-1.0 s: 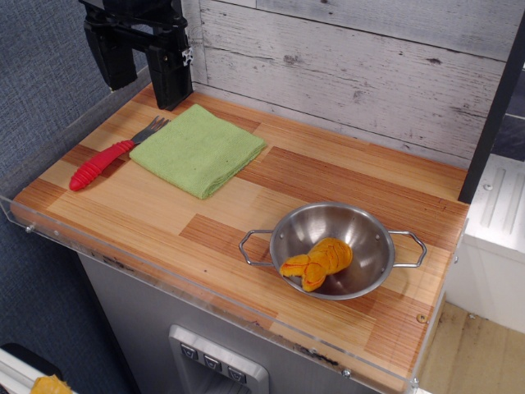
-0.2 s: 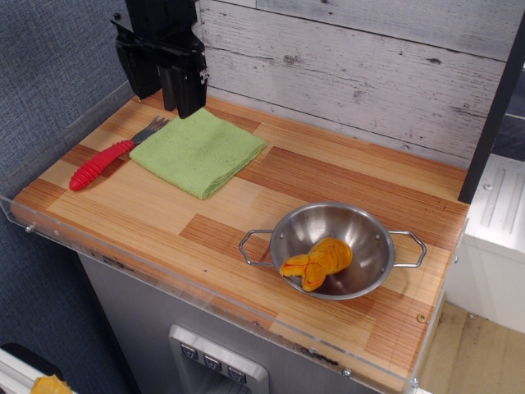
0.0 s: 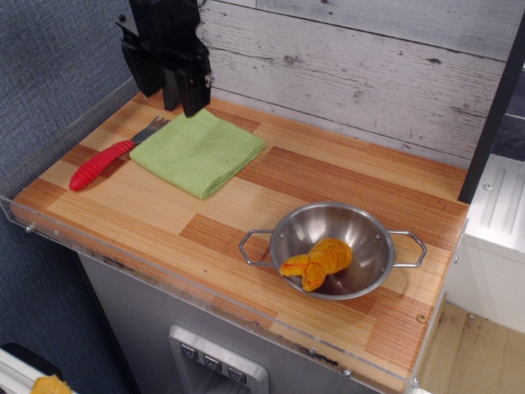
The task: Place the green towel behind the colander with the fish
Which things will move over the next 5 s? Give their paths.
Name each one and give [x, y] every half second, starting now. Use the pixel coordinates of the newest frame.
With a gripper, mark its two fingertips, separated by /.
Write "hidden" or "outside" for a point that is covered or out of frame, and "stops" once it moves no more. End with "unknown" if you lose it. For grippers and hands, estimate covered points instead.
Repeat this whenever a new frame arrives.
green towel: [199, 151] [199, 151] [199, 151] [199, 150] [199, 147] [210, 145] [276, 151] [327, 163] [358, 173] stops
black robot gripper: [152, 94]/[195, 113] [153, 111]/[195, 130] [155, 129]/[194, 146] [158, 137]/[198, 155] [167, 141]/[205, 159] [178, 139]/[215, 158] [245, 141]/[281, 163] [308, 136]/[340, 164] [343, 140]/[372, 172] [301, 107]/[338, 135] [258, 75]/[304, 97]

